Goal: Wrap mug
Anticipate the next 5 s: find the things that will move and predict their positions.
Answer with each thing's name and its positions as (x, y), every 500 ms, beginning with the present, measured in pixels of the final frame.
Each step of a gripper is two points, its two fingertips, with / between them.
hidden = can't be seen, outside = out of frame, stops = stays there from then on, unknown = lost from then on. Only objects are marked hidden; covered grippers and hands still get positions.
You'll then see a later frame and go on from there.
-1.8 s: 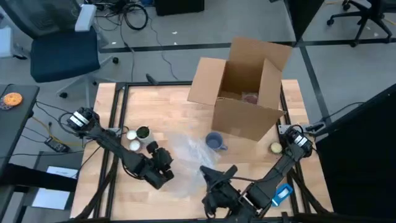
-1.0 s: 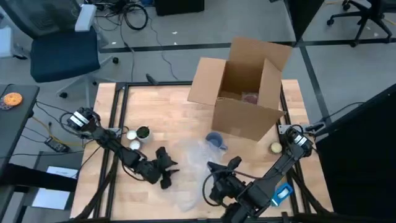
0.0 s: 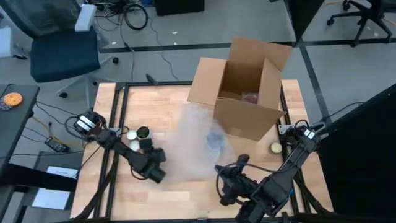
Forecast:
clear bubble wrap sheet: (194, 147) (188, 160) (189, 161) (189, 166) (190, 170) (192, 172) (193, 173) (196, 173) (202, 173) (207, 173) (209, 169)
left gripper: (165, 159)/(165, 160) (157, 164)/(157, 165) (152, 163)/(153, 164) (149, 162)/(150, 164) (149, 163)/(150, 165) (150, 163)/(151, 165) (151, 163)/(151, 165) (156, 159)/(157, 161) (164, 152)/(165, 154) (171, 145)/(173, 147) (177, 137)/(178, 139)
right gripper: (215, 167)/(217, 165) (215, 180)/(216, 177) (220, 176)/(222, 173) (219, 172)/(222, 166) (207, 156)/(212, 150) (204, 145)/(209, 139) (206, 140)/(209, 136) (207, 143)/(210, 140) (208, 149)/(210, 146) (208, 154)/(210, 151) (209, 161)/(210, 157)

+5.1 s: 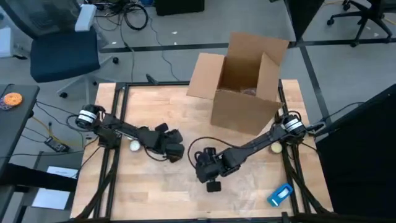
left gripper: (178, 136)/(179, 138) (177, 148)/(178, 151) (181, 153)/(185, 160) (170, 148)/(174, 154) (165, 153)/(168, 159) (170, 155)/(173, 161) (172, 154)/(174, 158) (174, 153)/(176, 156) (176, 153)/(177, 155) (178, 156)/(180, 159) (181, 160)/(182, 163)
right gripper: (209, 162)/(210, 159) (208, 161)/(209, 157) (206, 160)/(207, 156) (205, 158)/(206, 155) (203, 157)/(204, 154) (205, 158)/(206, 155) (211, 164)/(212, 160) (217, 169)/(218, 165) (220, 173)/(222, 169) (213, 169)/(215, 165) (207, 165)/(209, 162)

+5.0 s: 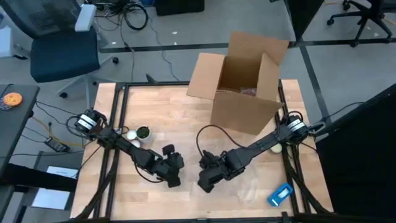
left gripper: (181, 160)/(182, 163) (179, 158)/(180, 160) (179, 158)/(180, 160) (182, 159)/(182, 162) (184, 161)/(184, 163) (187, 163)/(188, 168) (190, 164)/(191, 171) (190, 162)/(192, 169) (188, 159)/(190, 166) (193, 170)/(192, 176) (200, 166)/(198, 172)
right gripper: (207, 165)/(209, 162) (203, 158)/(205, 155) (202, 157)/(204, 154) (201, 157)/(203, 154) (200, 156)/(202, 153) (203, 155)/(206, 151) (207, 154)/(211, 147) (209, 157)/(212, 147) (216, 169)/(218, 160) (222, 173)/(222, 165) (224, 164)/(223, 157)

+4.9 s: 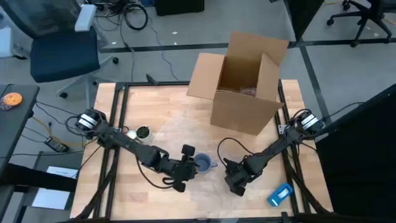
blue mug: (203, 164) (205, 164) (204, 163) (202, 162) hidden hidden hidden (199, 158) stops
left gripper: (200, 166)/(197, 173) (201, 165)/(199, 170) (204, 166)/(202, 170) (200, 166)/(198, 169) (197, 165)/(195, 168) (196, 164)/(194, 166) (195, 162)/(193, 165) (196, 160)/(193, 164) (197, 155)/(190, 163) (188, 143)/(184, 151) (191, 135)/(189, 142)
right gripper: (224, 166)/(223, 159) (223, 157)/(222, 149) stops

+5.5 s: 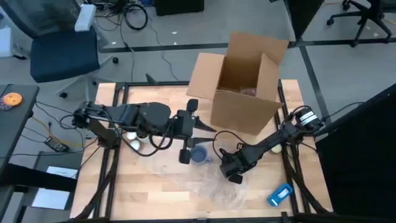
left gripper: (217, 131)/(215, 139) (219, 126)/(218, 135) (220, 123)/(220, 132) (220, 122)/(220, 131) (220, 122)/(220, 131) (220, 122)/(220, 131) (219, 131)/(218, 140) (203, 137)/(203, 144) (173, 143)/(175, 151) (173, 152)/(174, 159) (175, 159)/(175, 166)
right gripper: (221, 156)/(220, 149) (220, 156)/(218, 149) (223, 163)/(221, 155) (231, 173)/(228, 166) (233, 178)/(230, 171) (235, 178)/(232, 172) (236, 177)/(235, 171) (235, 175)/(234, 171) (225, 169)/(226, 166) (222, 163)/(224, 160) (227, 167)/(228, 164)

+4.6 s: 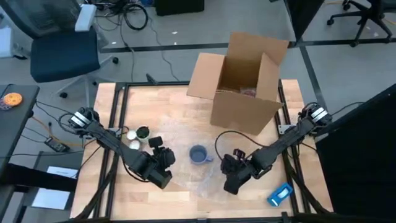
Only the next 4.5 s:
clear bubble wrap sheet: (194, 159) (194, 160) (195, 159) (197, 160) (200, 162) (202, 163) (202, 163) (201, 162) (196, 159) (191, 156)
left gripper: (173, 154)/(174, 161) (175, 160)/(176, 167) (173, 163)/(173, 166) (176, 163)/(176, 166) (179, 162)/(179, 166) (183, 162)/(181, 166) stops
right gripper: (222, 162)/(224, 159) (228, 168)/(230, 165) (228, 166)/(231, 160) (235, 168)/(239, 163) (242, 171)/(246, 165) (249, 173)/(254, 168) (241, 169)/(246, 165) (233, 164)/(238, 159) (220, 159)/(224, 155) (213, 154)/(217, 151)

